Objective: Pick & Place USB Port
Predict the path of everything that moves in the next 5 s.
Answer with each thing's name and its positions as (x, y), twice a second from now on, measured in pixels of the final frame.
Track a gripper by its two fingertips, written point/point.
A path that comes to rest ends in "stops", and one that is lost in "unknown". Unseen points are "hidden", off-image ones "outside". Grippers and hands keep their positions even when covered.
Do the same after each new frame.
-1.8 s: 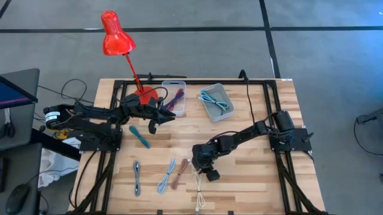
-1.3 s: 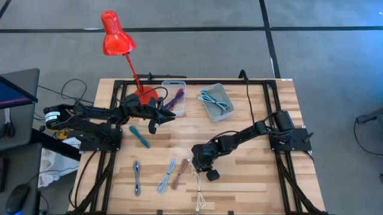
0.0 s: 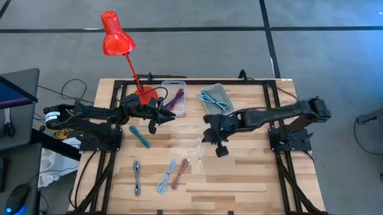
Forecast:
white coiled cable: (200, 153) (208, 120) (215, 98) (220, 100) (219, 102) stops
robot's left gripper: (176, 116)/(175, 119) (176, 116)/(175, 119) (176, 116)/(175, 119) (176, 116)/(175, 119) (176, 116)/(175, 119) (176, 115)/(175, 118) (176, 115)/(175, 118) (175, 110)/(174, 113) (174, 109)/(174, 112) (165, 114)/(164, 117) (165, 113)/(165, 117)
robot's right gripper: (203, 141)/(203, 141) (212, 108)/(212, 108) (223, 84)/(223, 84) (225, 88)/(225, 88) (220, 92)/(220, 92) (220, 87)/(221, 83) (216, 98)/(217, 91) (210, 109)/(210, 103) (208, 106)/(209, 102) (217, 114)/(217, 112) (212, 118)/(212, 117)

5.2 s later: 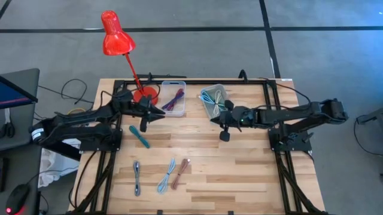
robot's left gripper: (165, 114)/(165, 117) (173, 113)/(173, 117) (173, 101)/(174, 105) (177, 122)/(176, 125) (180, 139)/(180, 143) (183, 146)/(183, 150) (181, 147)/(182, 151) (185, 152)/(187, 158) (184, 160)/(184, 166) (183, 160)/(184, 166) (184, 162)/(184, 162)
robot's right gripper: (211, 120)/(211, 120) (208, 115)/(208, 115) (209, 109)/(209, 108) stops

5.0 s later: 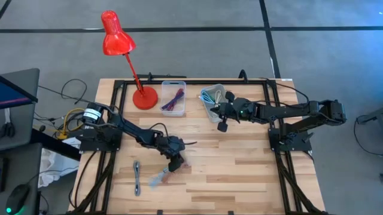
pink coiled cable: (176, 170) (185, 165) (180, 131) (176, 98) (173, 98) (172, 98) (172, 97) (172, 97) (178, 100) (186, 103) (192, 106)
robot's left gripper: (184, 162)/(184, 162) (193, 155)/(193, 156) (187, 123)/(187, 123) (177, 91)/(177, 91) (170, 78)/(171, 78) (173, 84)/(173, 84) (173, 83)/(173, 83) (174, 83)/(174, 83) (177, 83)/(178, 83) (184, 87)/(184, 87) (191, 97)/(191, 97)

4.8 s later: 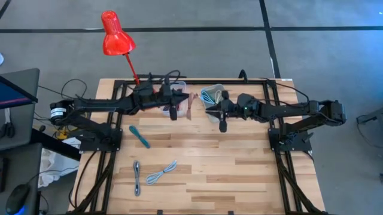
pink coiled cable: (190, 105) (193, 106) (196, 107) (198, 107) (202, 107) (208, 101) (215, 96) (218, 98) (213, 100) stops
robot's left gripper: (190, 95)/(190, 95) (195, 100)/(195, 100) (196, 101)/(196, 101) (196, 101)/(196, 101) (195, 94)/(195, 96) (183, 89)/(184, 92) (182, 96)/(183, 99) (182, 96)/(183, 99) (182, 96)/(183, 99) (182, 96)/(183, 99) (181, 99)/(181, 101)
robot's right gripper: (205, 112)/(205, 110) (201, 118)/(202, 108) (190, 119)/(191, 112) (190, 115)/(190, 114) (193, 112)/(193, 112) (203, 104)/(203, 103) (214, 96)/(215, 96) (217, 103)/(217, 102) (214, 102)/(215, 100) (219, 104)/(220, 100) (215, 109)/(217, 101)

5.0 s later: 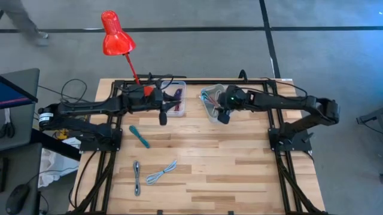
robot's left gripper: (181, 99)/(181, 101) (170, 105)/(170, 108) (170, 110)/(170, 112) (171, 109)/(171, 111) (172, 106)/(173, 108) (155, 104)/(155, 105) (149, 110)/(149, 111) (152, 117)/(152, 118) (154, 126)/(154, 126) (154, 131)/(154, 131) (153, 143)/(153, 144)
robot's right gripper: (215, 109)/(217, 101) (213, 111)/(214, 105) (209, 122)/(209, 115) (209, 121)/(209, 115) (208, 118)/(208, 113) stops

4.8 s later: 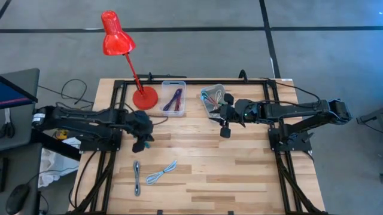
robot's left gripper: (154, 141)/(154, 141) (152, 145)/(152, 147) (153, 141)/(152, 145) (151, 142)/(150, 146) (151, 142)/(151, 146) (154, 138)/(154, 143) (133, 145)/(134, 149) (140, 141)/(141, 143) (140, 141)/(141, 143) (149, 139)/(149, 142) (152, 139)/(152, 141)

